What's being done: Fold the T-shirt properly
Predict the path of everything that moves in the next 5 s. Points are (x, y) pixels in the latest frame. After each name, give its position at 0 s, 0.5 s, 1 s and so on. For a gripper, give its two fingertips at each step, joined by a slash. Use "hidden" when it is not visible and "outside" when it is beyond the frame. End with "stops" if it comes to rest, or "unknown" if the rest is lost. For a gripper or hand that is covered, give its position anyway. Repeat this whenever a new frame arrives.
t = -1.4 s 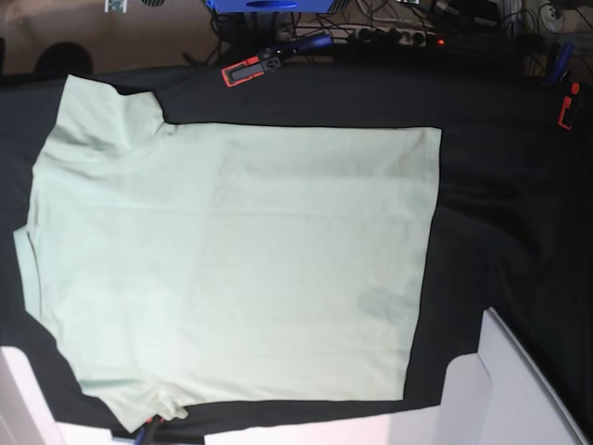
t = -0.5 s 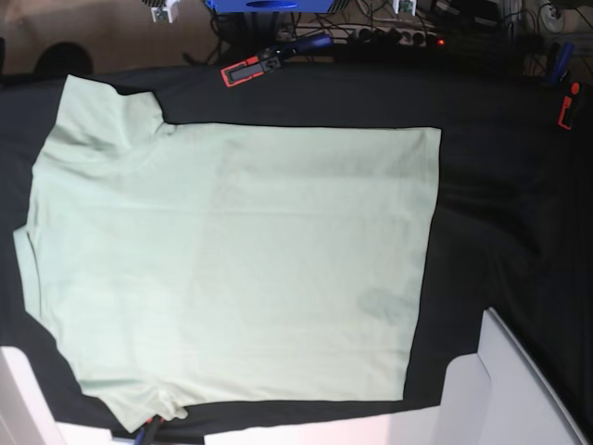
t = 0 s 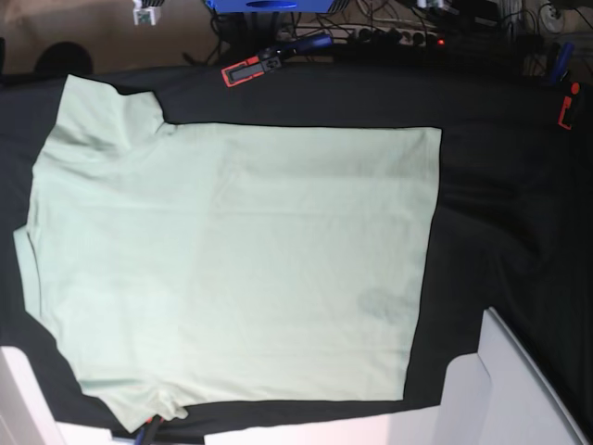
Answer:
robot's left gripper: outside (456, 26)/(455, 26) (501, 104)/(500, 104) (505, 116)/(499, 116) (504, 114)/(498, 114) (504, 113)/(498, 113) (503, 108)/(497, 108) (515, 116)/(485, 119) (481, 116)/(457, 123) (473, 123)/(450, 132) (439, 143)/(415, 149)
robot's right gripper: outside (130, 19)/(130, 19) (100, 97)/(100, 97) (68, 115)/(42, 107) (67, 106)/(42, 92) (78, 115)/(53, 101) (98, 121)/(78, 112) (104, 111)/(103, 111) stops

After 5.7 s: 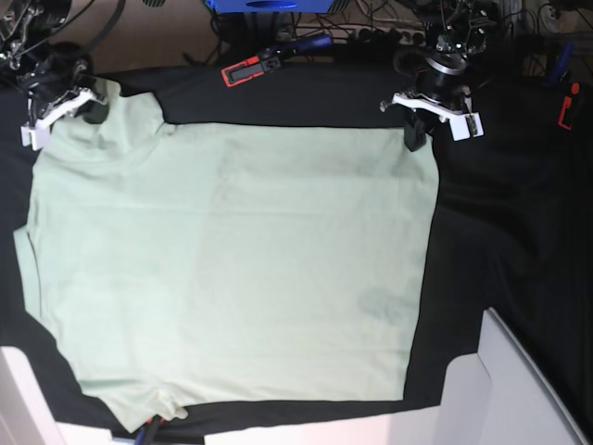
pale green T-shirt: (219, 257) (213, 246) (230, 229) (231, 229) (231, 240) (226, 255) (225, 265) (226, 268) stops
robot's left gripper: (408, 141)/(407, 141) (411, 136)/(410, 137) (454, 112)/(453, 112) (443, 116)/(441, 116) (449, 138)/(448, 138) (440, 172)/(439, 172) (439, 184)/(437, 185) (436, 201)/(435, 201) (436, 207)/(435, 207) (435, 210)/(434, 211) (436, 219)/(435, 219)
robot's right gripper: (105, 109)/(105, 109) (90, 83)/(89, 83) (84, 85)/(83, 85) (72, 99)/(72, 99) (81, 120)/(80, 120) (72, 146)/(72, 146) (72, 172)/(72, 172) (75, 186)/(74, 186) (85, 203)/(85, 203) (87, 205)/(87, 205) (92, 207)/(91, 207)

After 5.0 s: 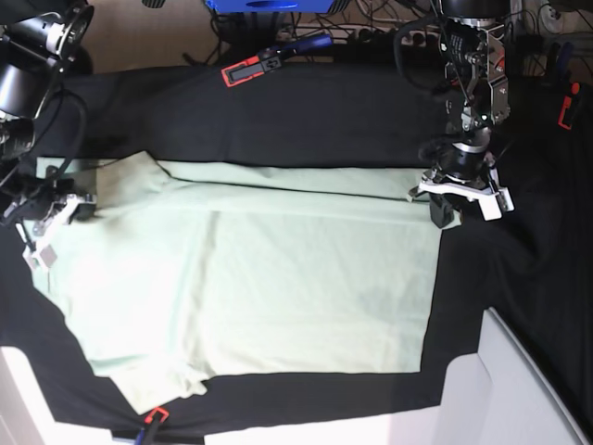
robot's left gripper: (436, 219)/(435, 219) (436, 236)/(433, 237) (492, 240)/(476, 252) (495, 166)/(494, 166) (494, 146)/(494, 146) stops
robot's right gripper: (92, 207)/(91, 207) (91, 213)/(91, 213) (99, 229)/(68, 230) (91, 203)/(62, 196) (132, 176)/(104, 166) (129, 174)/(111, 168) (137, 183)/(120, 177) (141, 189)/(138, 188) (133, 214)/(129, 213) (154, 235)/(151, 234) (164, 254)/(160, 254)

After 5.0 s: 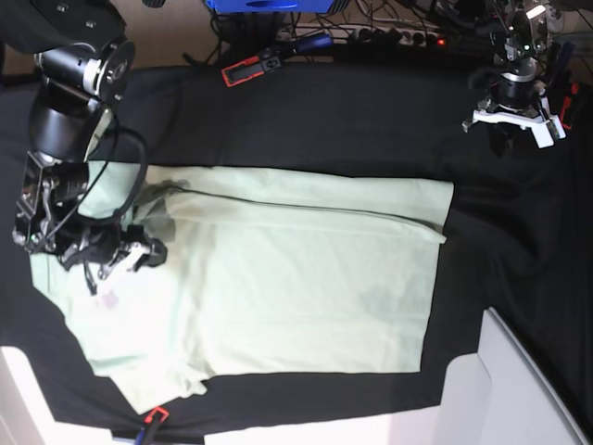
pale green T-shirt: (227, 273) (227, 273) (227, 273) (227, 274) (227, 274) (227, 274) (228, 273) (233, 264) (243, 239) (246, 221) (250, 208)
robot's left gripper: (494, 148)/(494, 148) (499, 148)/(492, 152) (506, 160)/(482, 174) (501, 164)/(477, 179) (491, 176)/(460, 193) (444, 190)/(413, 205) (423, 192)/(422, 193) (435, 166)/(434, 167) (458, 132)/(457, 133) (460, 119)/(459, 120) (460, 104)/(458, 105)
robot's right gripper: (164, 254)/(160, 254) (106, 250)/(88, 245) (73, 170)/(56, 143) (70, 187)/(63, 169) (88, 177)/(87, 176) (88, 177)/(87, 176) (88, 177)/(88, 176) (82, 159)/(81, 159) (78, 142)/(77, 141) (74, 122)/(73, 122) (77, 112)/(76, 111)

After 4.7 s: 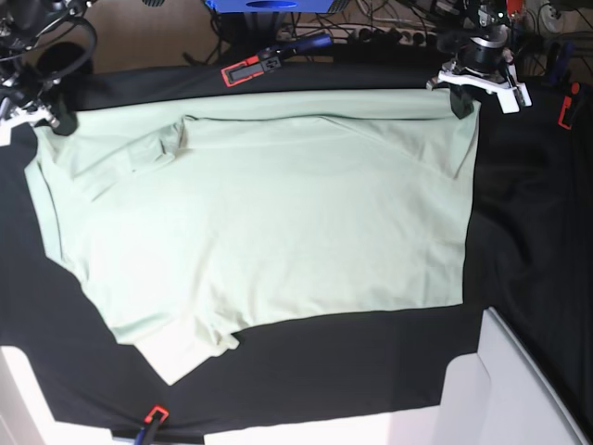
pale green T-shirt: (246, 215) (252, 204) (257, 197) (262, 195) stops
robot's left gripper: (459, 109)/(458, 109) (457, 89)/(456, 90) (477, 85)/(474, 86) (508, 90)/(488, 103) (573, 104)/(555, 120) (527, 185)/(499, 192) (528, 215)/(502, 223) (528, 208)/(503, 216) (531, 207)/(505, 215) (531, 210)/(501, 220) (499, 244)/(466, 257)
robot's right gripper: (75, 118)/(75, 118) (79, 106)/(78, 106) (87, 112)/(80, 103) (82, 108)/(65, 90) (27, 144)/(2, 133) (87, 237)/(60, 237) (113, 286)/(84, 282) (130, 276)/(96, 269) (133, 278)/(99, 270) (127, 270)/(122, 269) (126, 267)/(125, 267)

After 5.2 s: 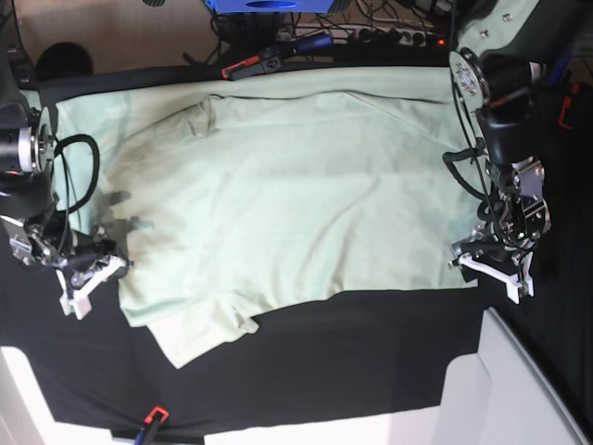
pale green T-shirt: (262, 195) (261, 195) (261, 197) (264, 200) (266, 201) (264, 196) (261, 189) (257, 181) stops
robot's left gripper: (497, 254)/(465, 268) (482, 254)/(449, 264) (458, 262)/(456, 262) (472, 261)/(471, 261) (487, 252)/(485, 252) (495, 246)/(493, 246) (490, 228)/(489, 229) (485, 206)/(483, 206) (506, 205)/(482, 205) (530, 216)/(506, 220) (529, 213)/(505, 217)
robot's right gripper: (126, 266)/(125, 266) (126, 265)/(125, 265) (125, 266)/(124, 265) (123, 281)/(122, 280) (121, 291)/(120, 291) (126, 281)/(125, 281) (118, 279)/(117, 279) (108, 259)/(107, 258) (100, 270)/(76, 264) (137, 302)/(105, 294) (131, 279)/(98, 275)

